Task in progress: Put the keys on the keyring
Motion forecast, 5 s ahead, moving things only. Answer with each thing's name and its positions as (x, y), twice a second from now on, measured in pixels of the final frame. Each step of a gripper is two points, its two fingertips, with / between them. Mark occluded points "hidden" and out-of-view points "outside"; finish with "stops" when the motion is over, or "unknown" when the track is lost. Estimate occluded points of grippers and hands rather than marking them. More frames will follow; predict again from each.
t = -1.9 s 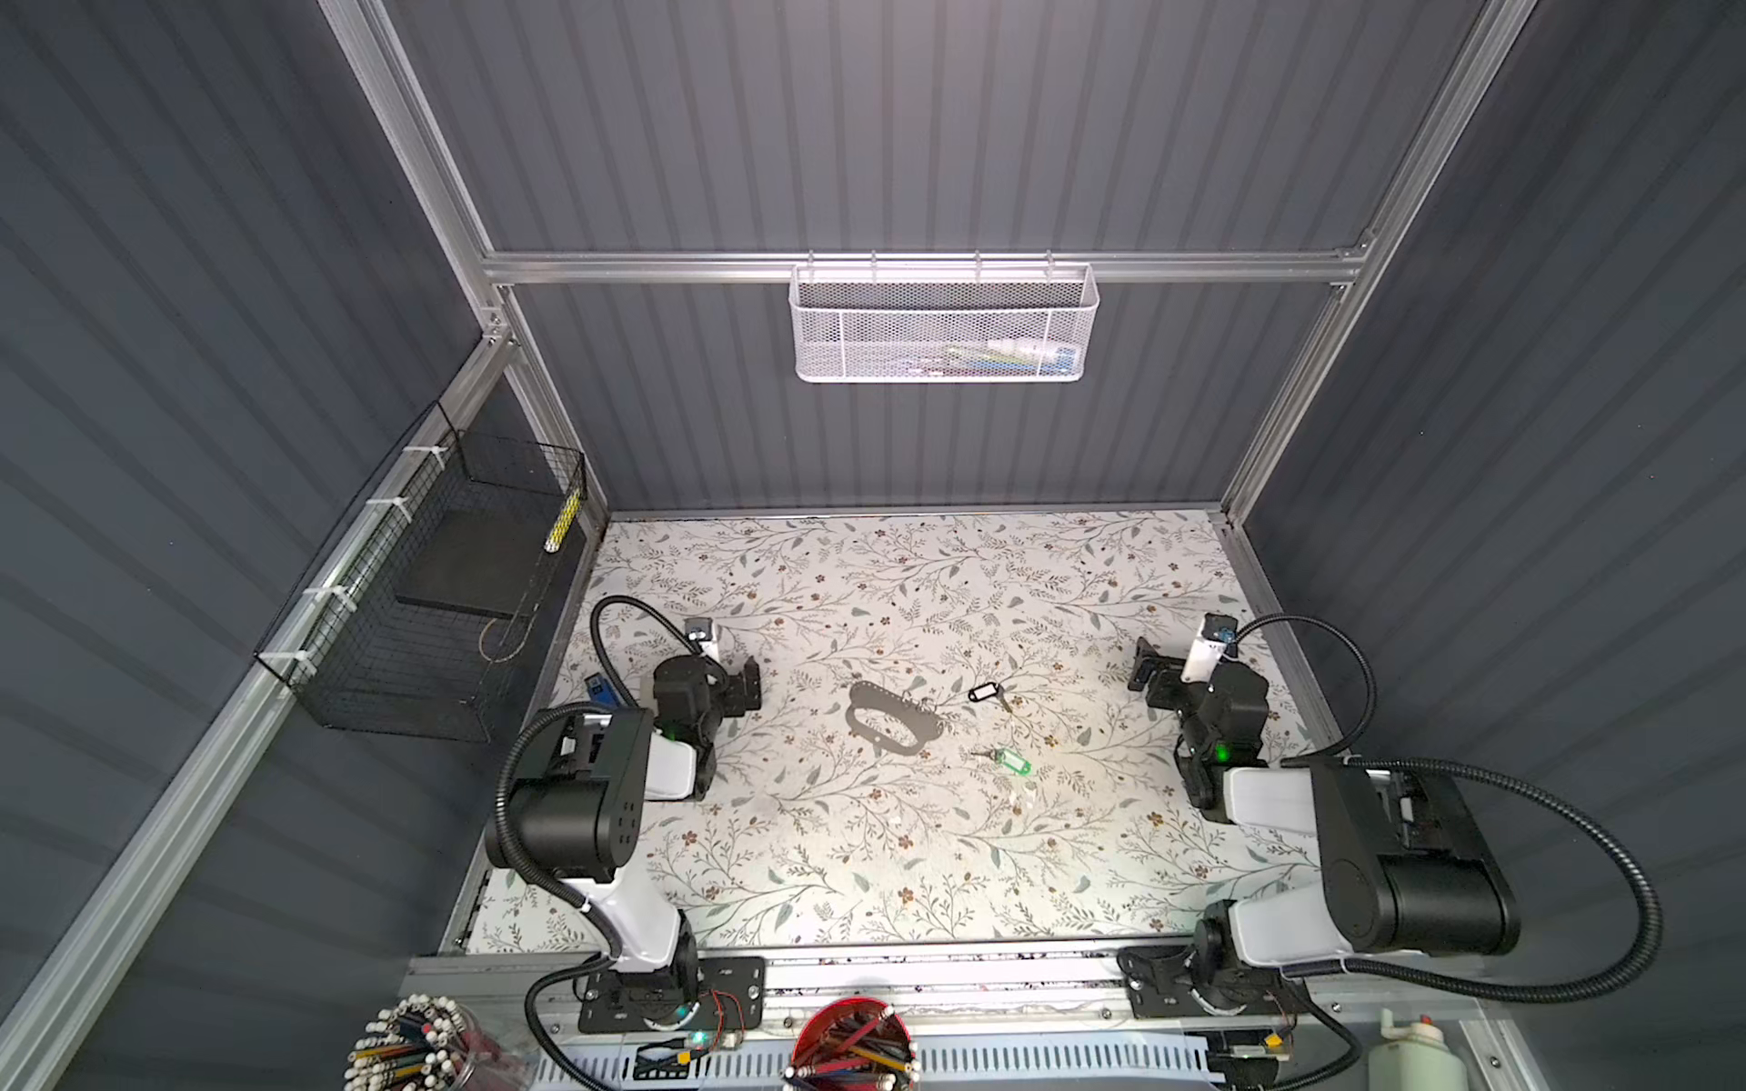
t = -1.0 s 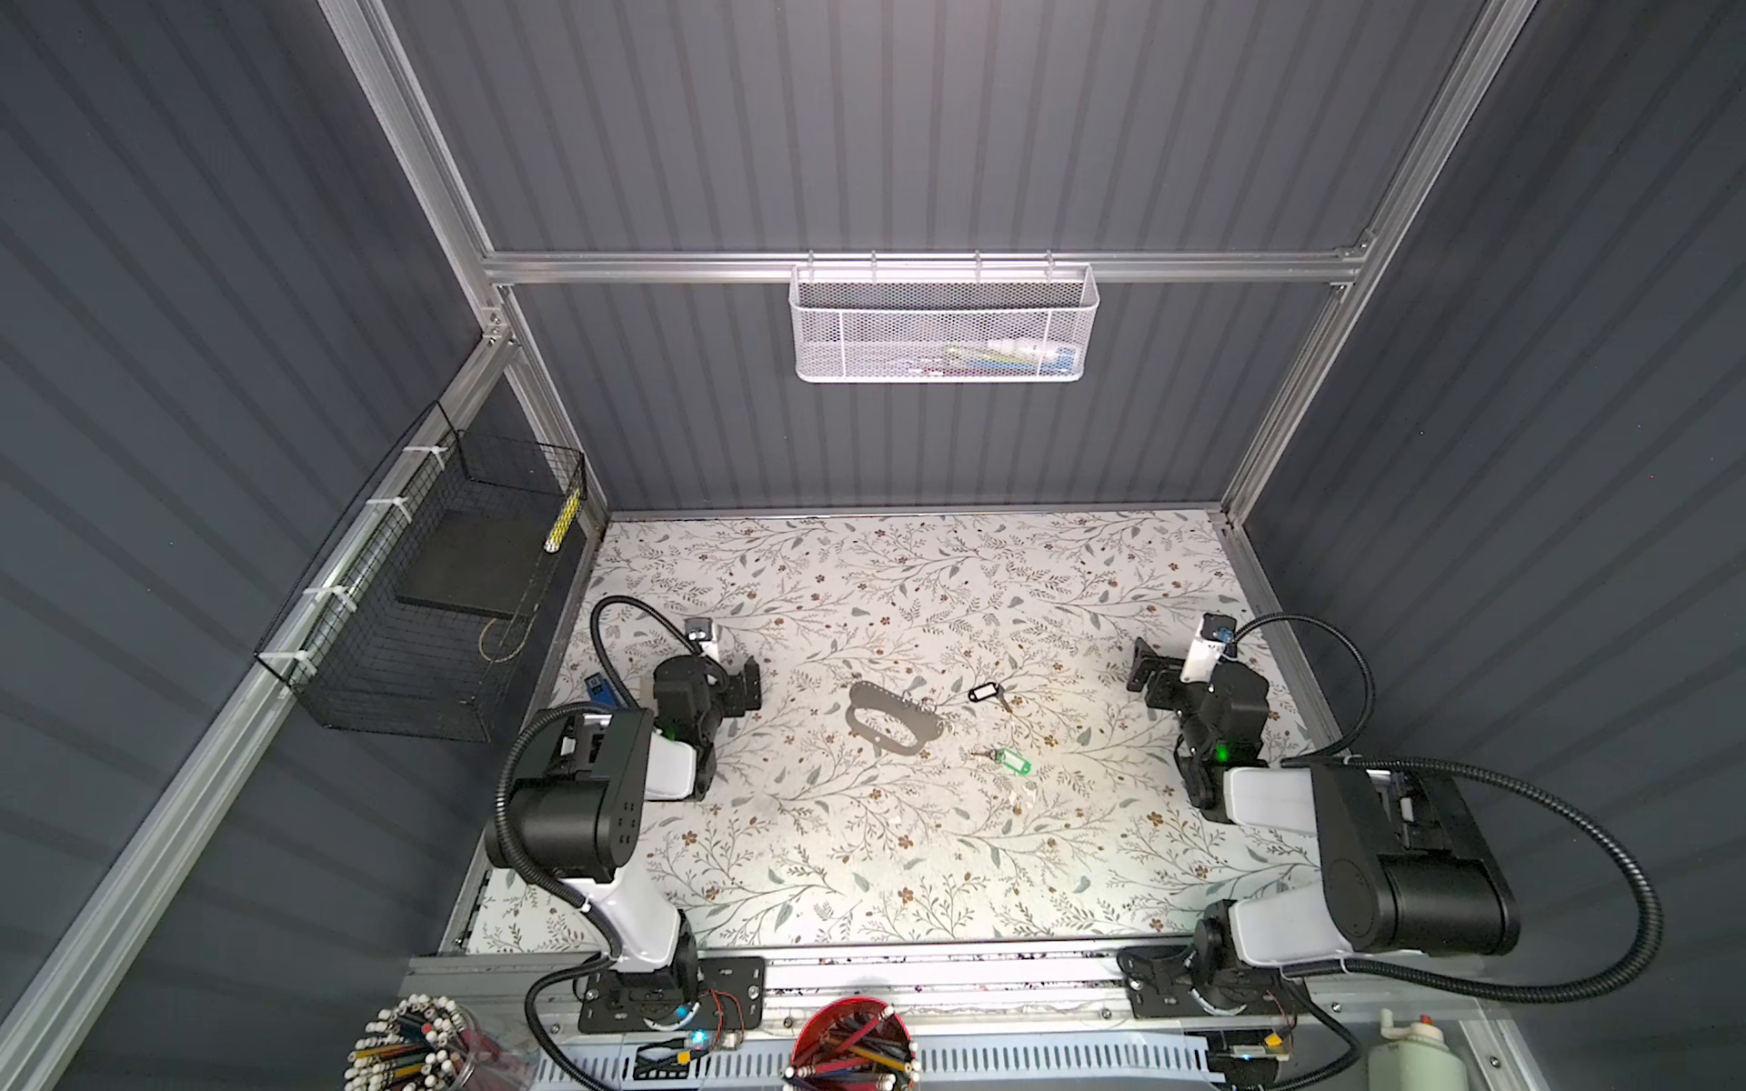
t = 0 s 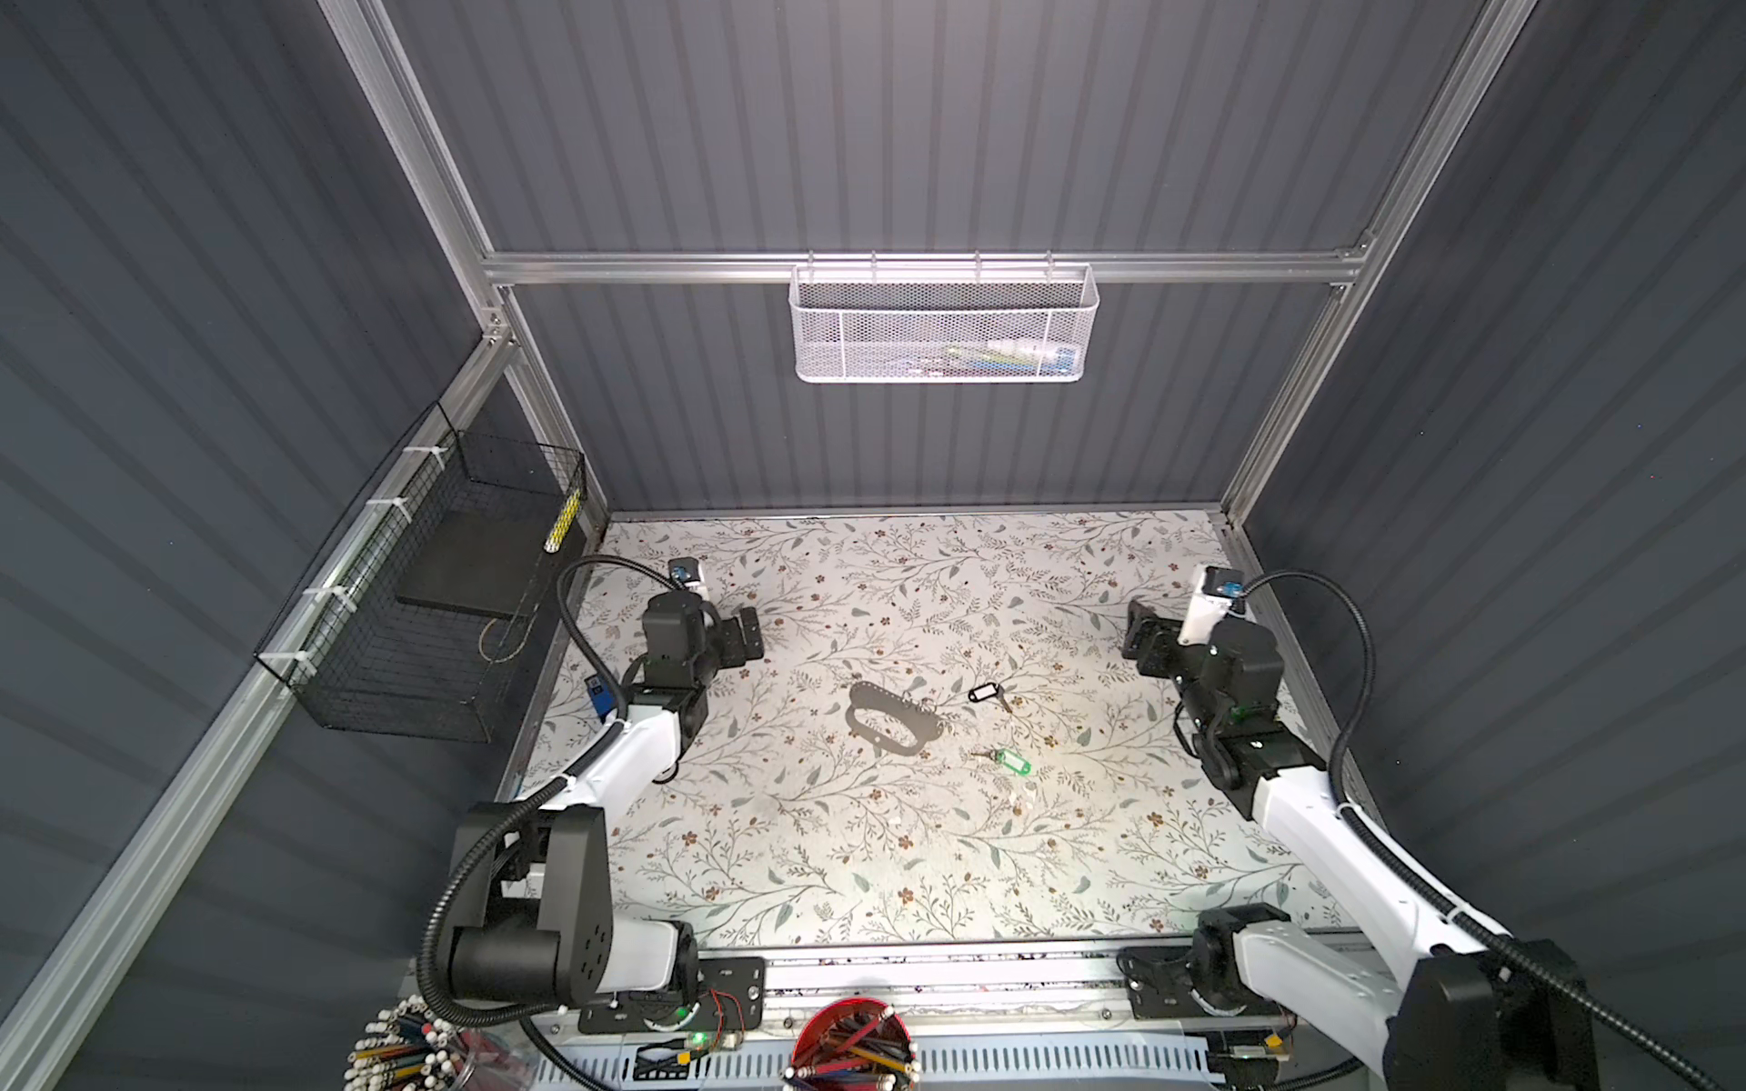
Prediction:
robot's left gripper: (687, 621)/(752, 612) (738, 660)/(793, 651) (750, 675)/(804, 666) (728, 663)/(776, 640) stops
robot's right gripper: (1131, 606)/(1188, 614) (993, 632)/(1037, 631) (919, 668)/(963, 659) (872, 662)/(899, 651) (844, 652)/(863, 645) (842, 667)/(860, 661) (841, 671)/(858, 665) (843, 670)/(854, 666) (843, 674)/(855, 669) (849, 674)/(853, 673) (867, 666)/(868, 665)

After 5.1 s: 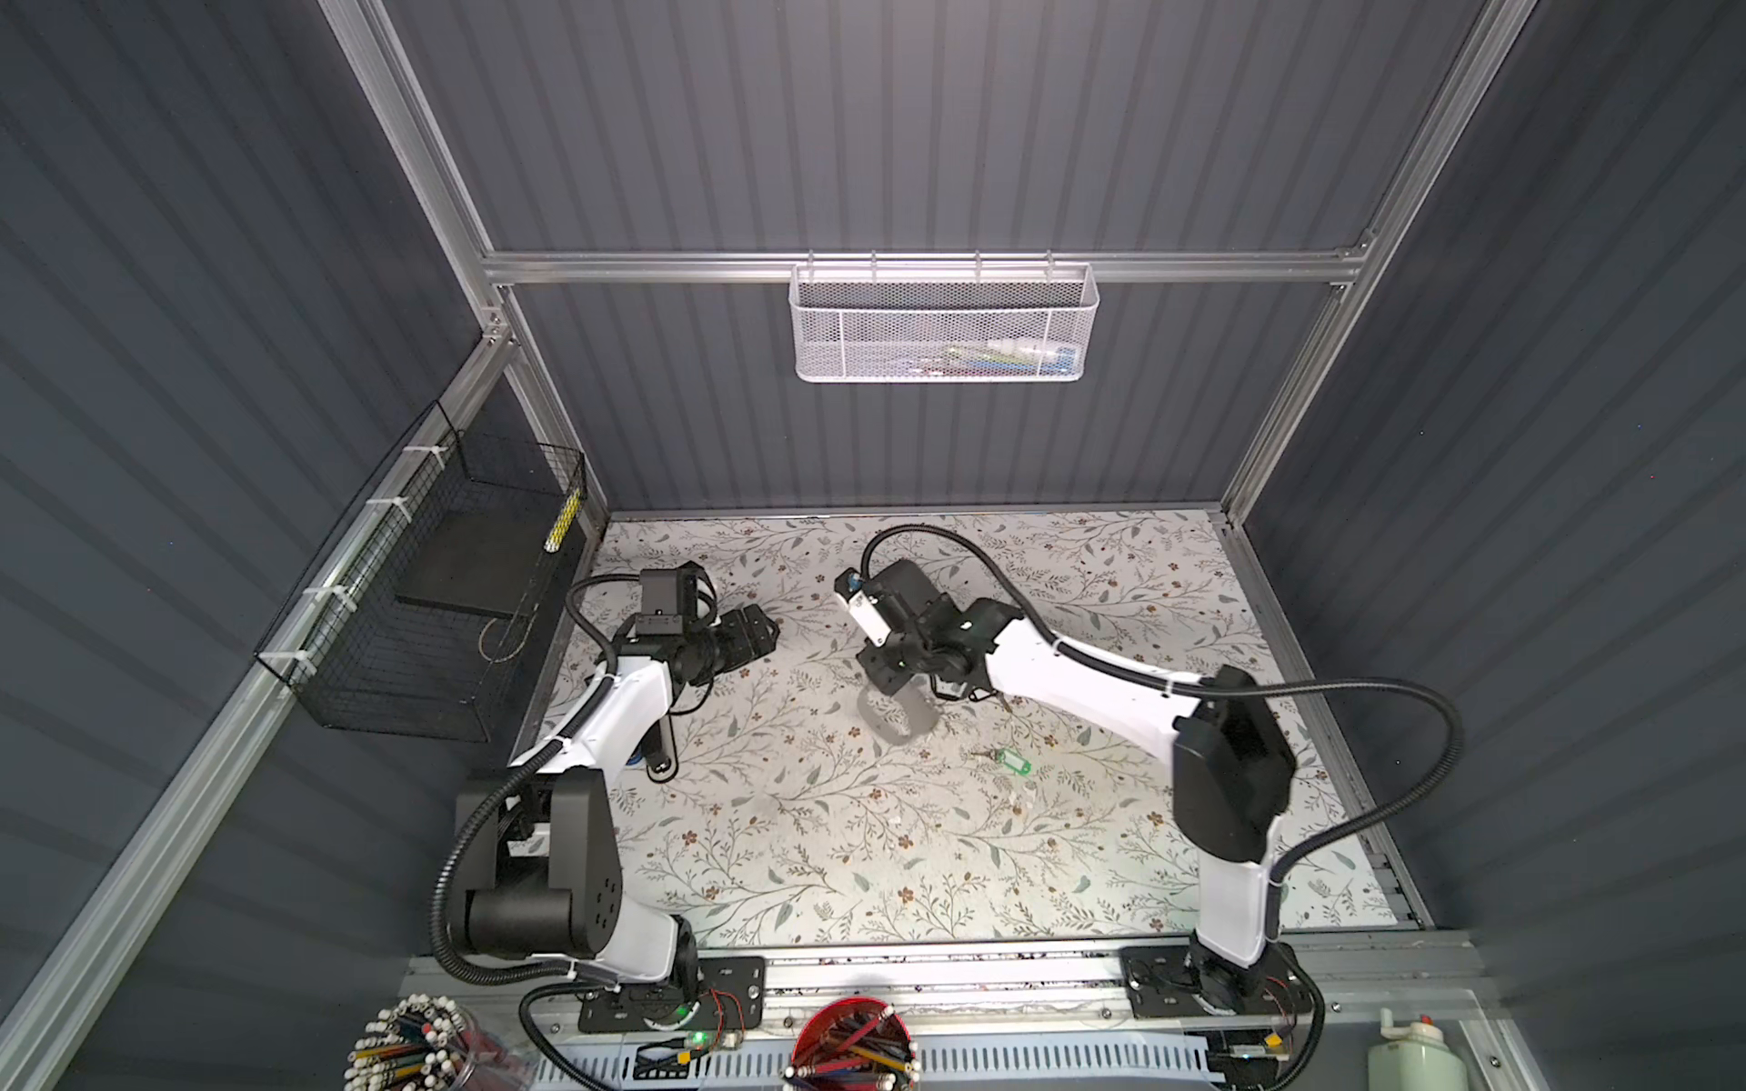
grey metal keyring plate: (898, 709) (927, 704) (951, 726) (960, 741) (947, 745) (929, 746) (920, 749) (926, 747) (946, 760) (948, 762) (938, 751)
robot's left gripper: (730, 652)/(775, 629) (762, 603)/(803, 605) (833, 637)/(856, 659) (888, 688)/(898, 718) (912, 710)/(917, 733) (921, 717)/(925, 732) (927, 718)/(929, 727) (929, 723)/(929, 723) (932, 720)/(932, 720) stops
robot's right gripper: (870, 652)/(870, 651) (911, 646)/(911, 646) (934, 684)/(934, 684) (940, 714)/(940, 714) (934, 721)/(934, 720) (929, 721)/(929, 721) (928, 722)/(928, 722) (927, 721)/(927, 718) (946, 723)/(947, 686) (982, 733)/(986, 705) (966, 723)/(967, 706)

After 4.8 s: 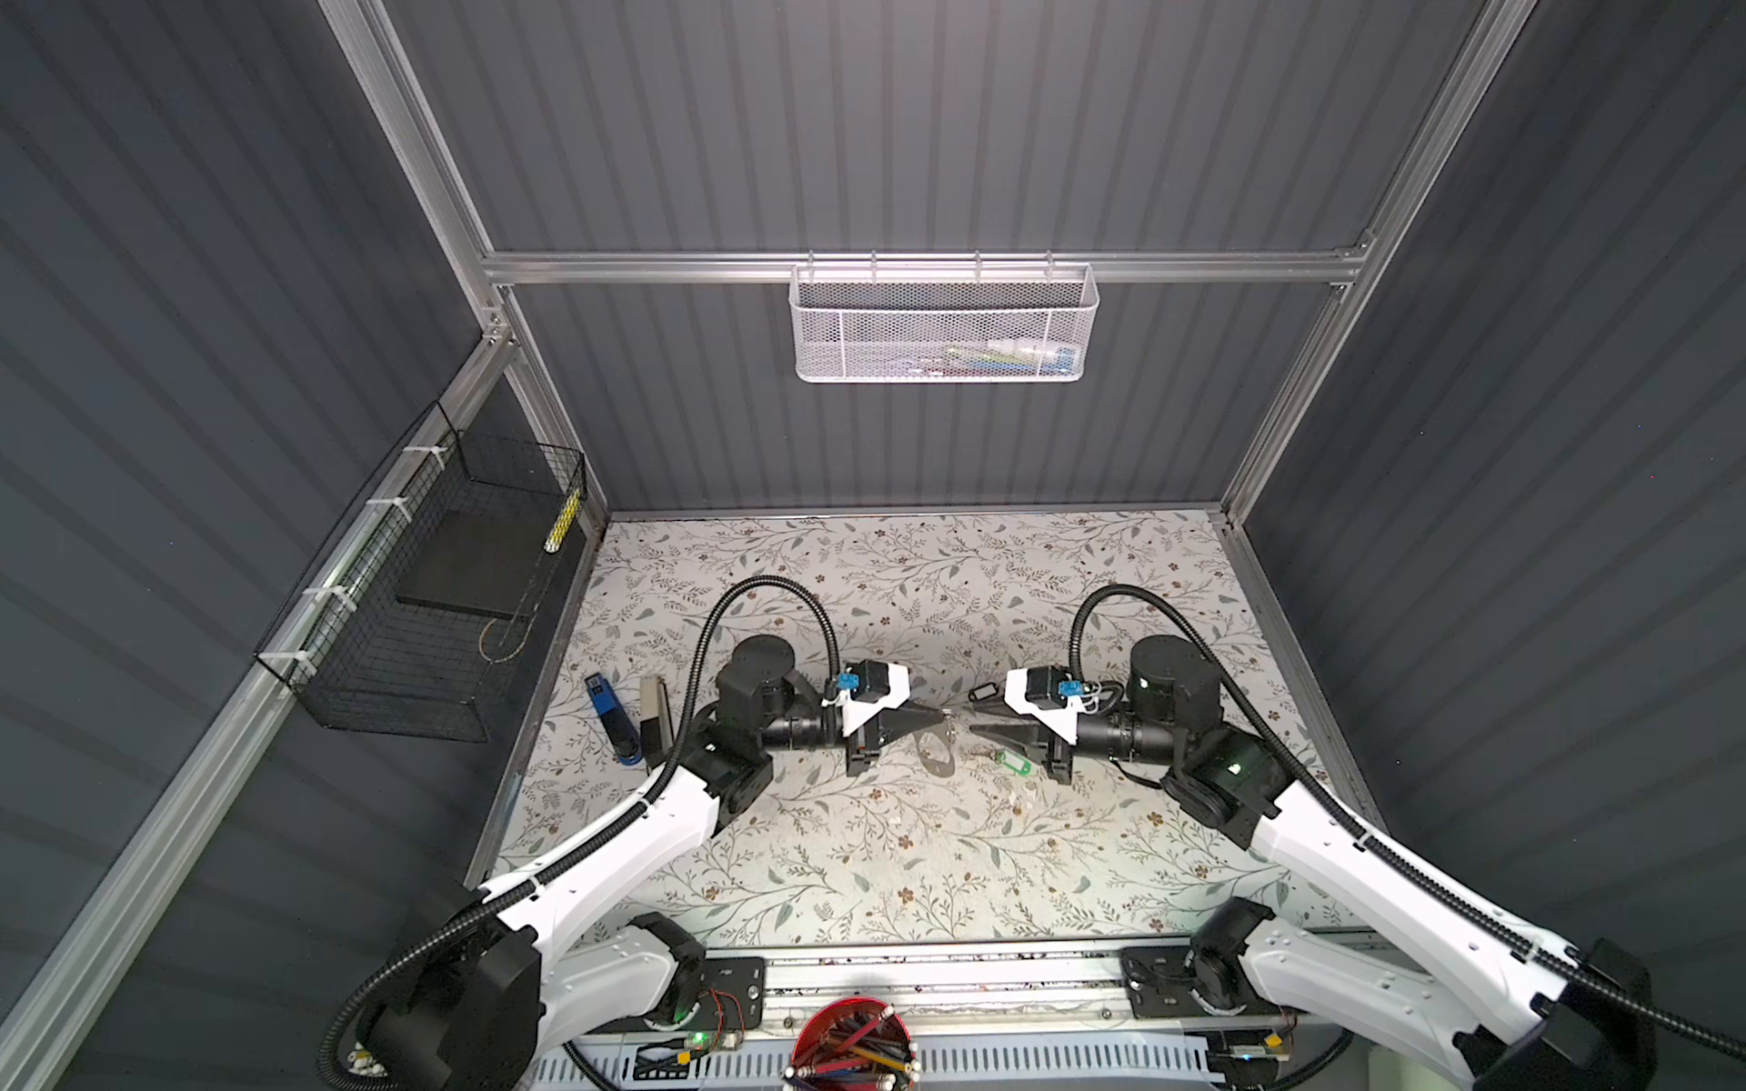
grey metal keyring plate: (936, 747) (941, 756) (955, 769) (970, 766) (980, 765) (960, 767) (965, 759) (986, 771) stops
robot's left gripper: (943, 717)/(943, 717) (945, 719)/(945, 719) (945, 724)/(945, 724) (933, 710)/(934, 734) (961, 732)/(961, 756) (967, 720)/(967, 741) (974, 730)/(974, 731) (984, 731)/(984, 731) (992, 728)/(992, 728) stops
robot's right gripper: (972, 729)/(974, 710) (959, 722)/(960, 709) (953, 724)/(953, 724) (969, 719)/(969, 719) (978, 735)/(978, 735) (978, 737)/(978, 737) (979, 737)/(979, 737) (1012, 749)/(1017, 720) (1007, 745)/(1011, 723) stops

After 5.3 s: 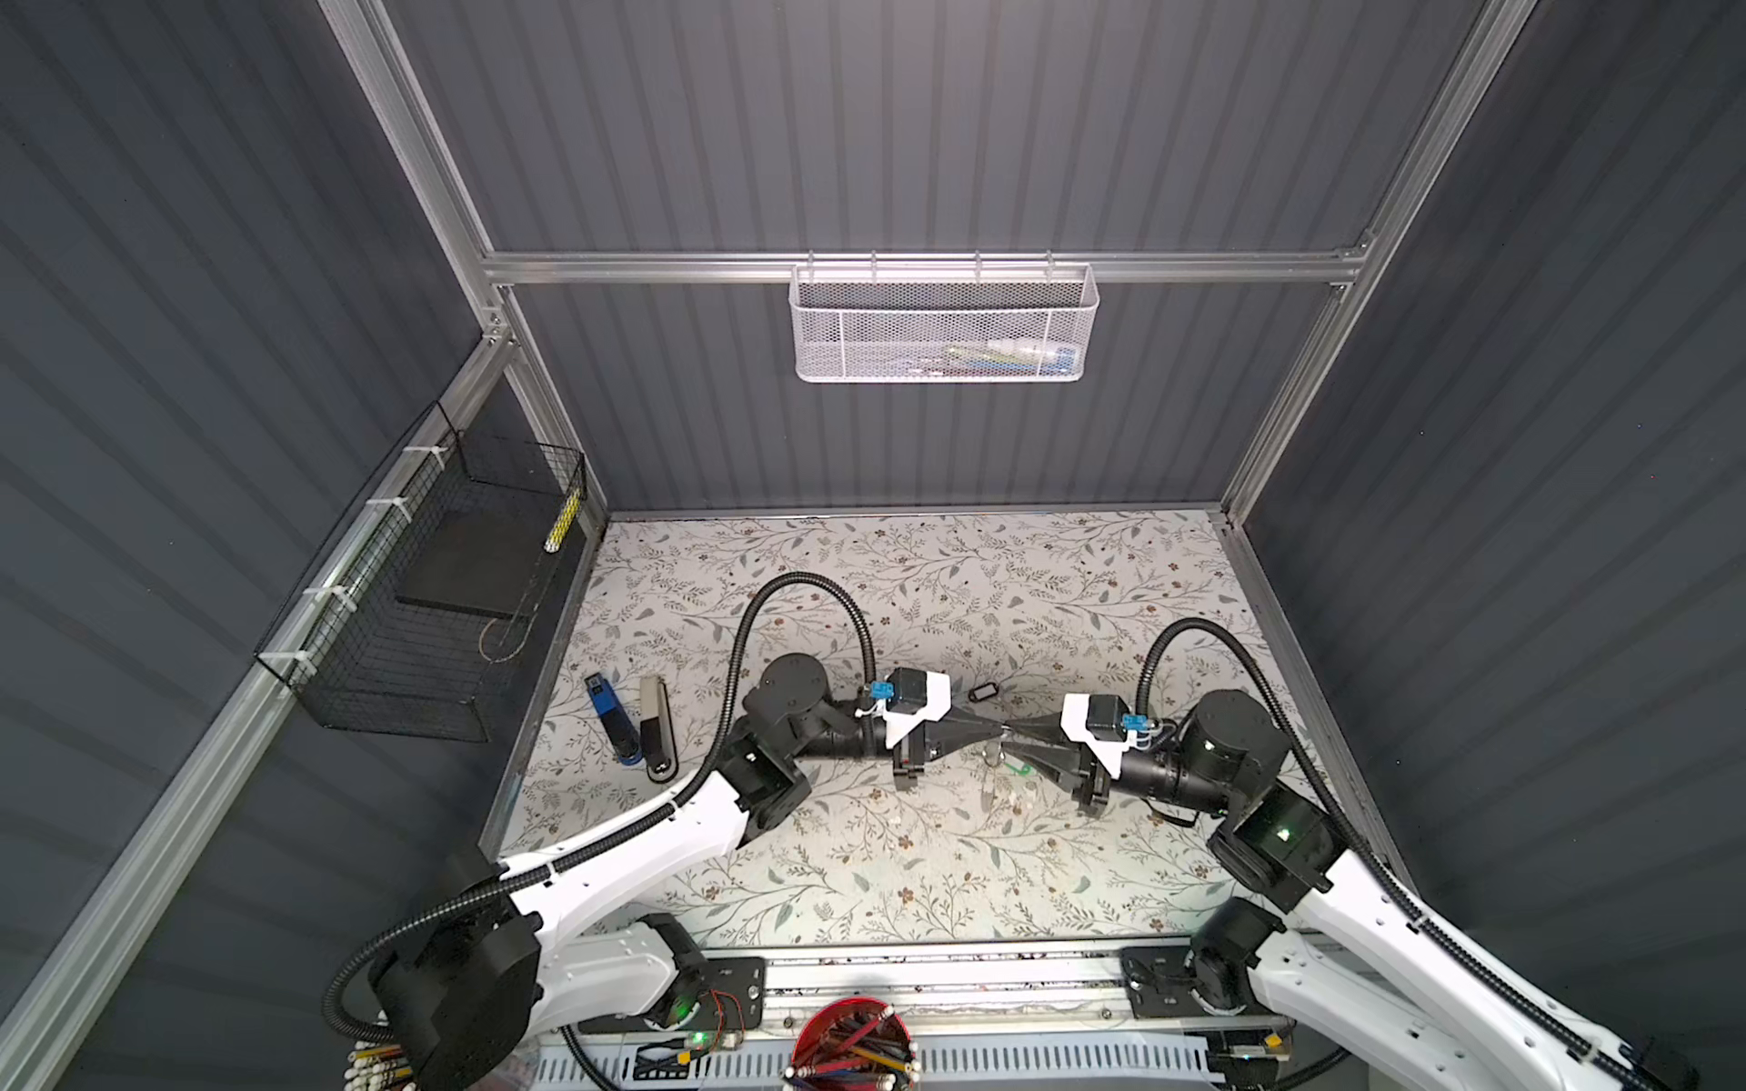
grey metal keyring plate: (993, 777) (991, 775) (992, 775) (999, 764) (1011, 754) (1043, 745) (1076, 736) stops
robot's left gripper: (1003, 729)/(1003, 729) (1002, 733)/(1002, 733) (960, 664)/(975, 714) (942, 665)/(962, 712) (941, 651)/(970, 697) (954, 678)/(980, 705) (974, 740)/(999, 770) (991, 746)/(1009, 770) (1000, 751)/(1009, 764) (995, 753)/(1004, 765) (981, 739)/(995, 756)
robot's right gripper: (1002, 745)/(1005, 727) (1000, 742)/(1000, 738) (1003, 735)/(1003, 735) (1007, 730)/(1007, 730) (1018, 707)/(1018, 707) (1083, 689)/(1083, 689) (1110, 697)/(1110, 697) stops

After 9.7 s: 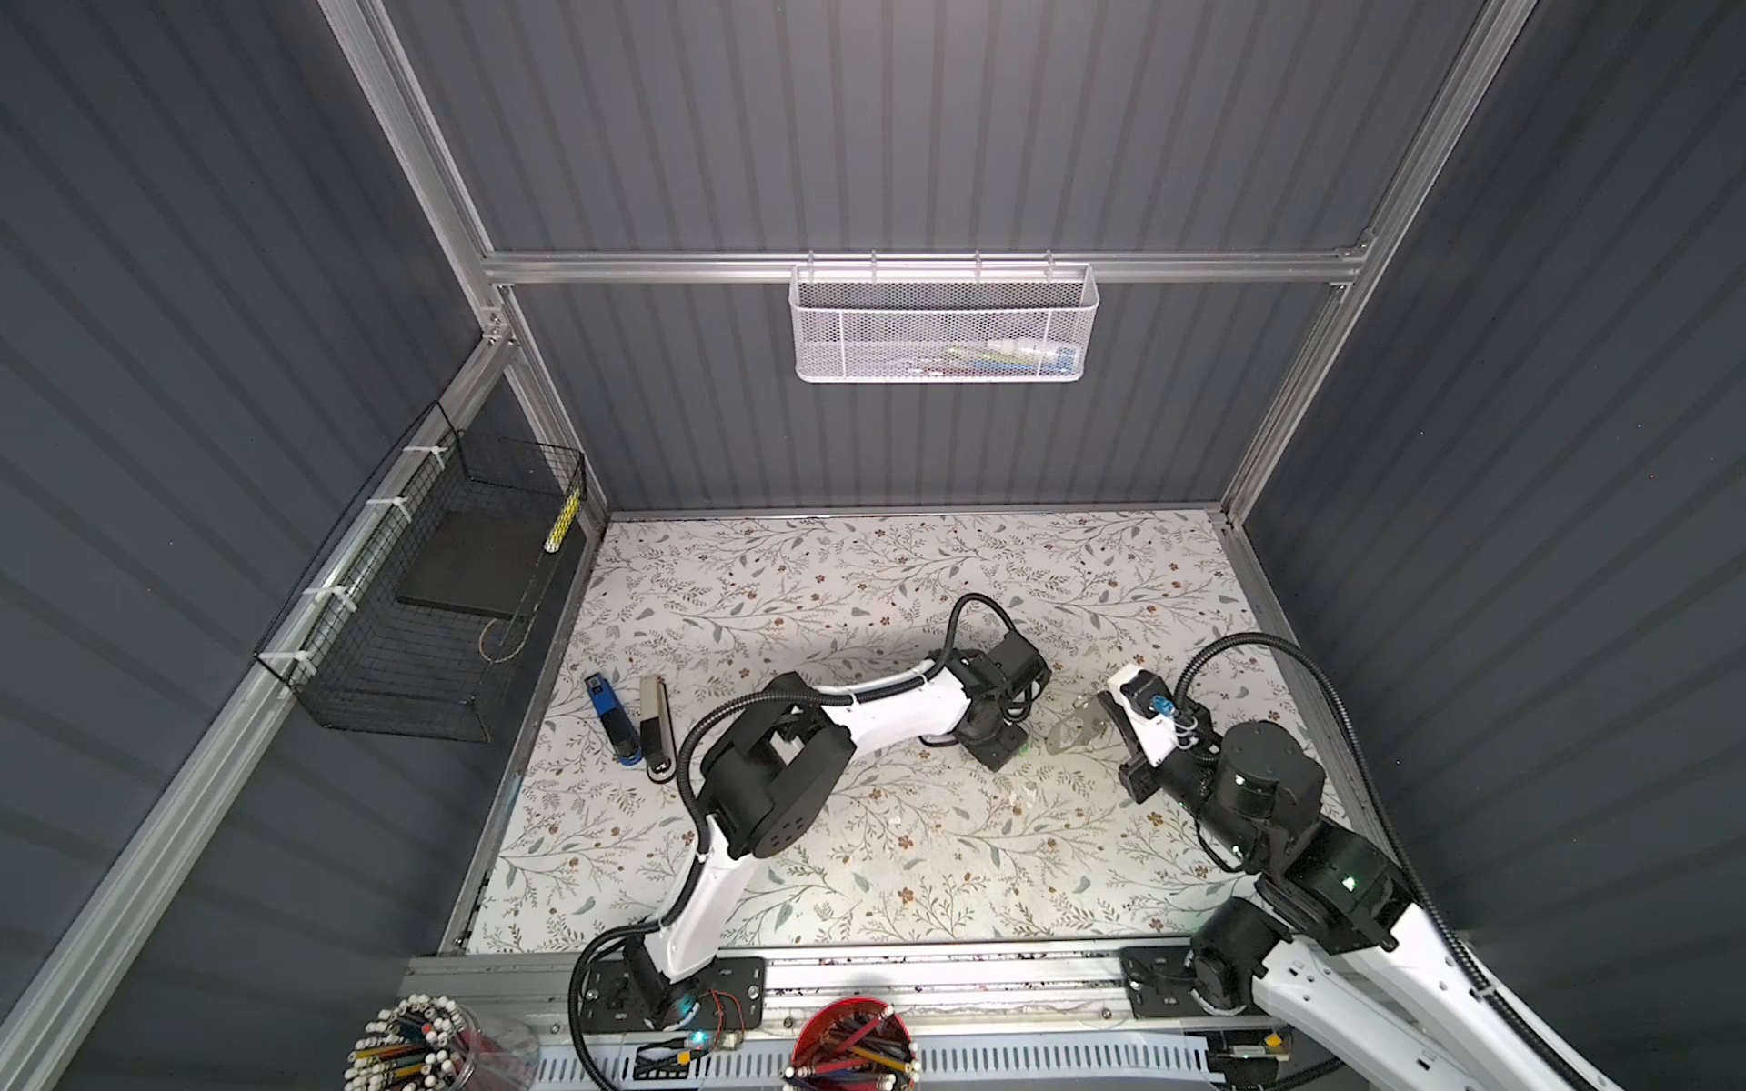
grey metal keyring plate: (1075, 726) (1075, 726) (1066, 734) (1042, 747) (1029, 751) (1017, 755) (1015, 757) (1016, 759) (1020, 765) (1020, 774) (1014, 780)
robot's right gripper: (1102, 696)/(1102, 696) (1102, 696)/(1102, 696) (1103, 697)/(1103, 697) (1060, 722)/(1060, 722) (1024, 737)/(1024, 737) stops

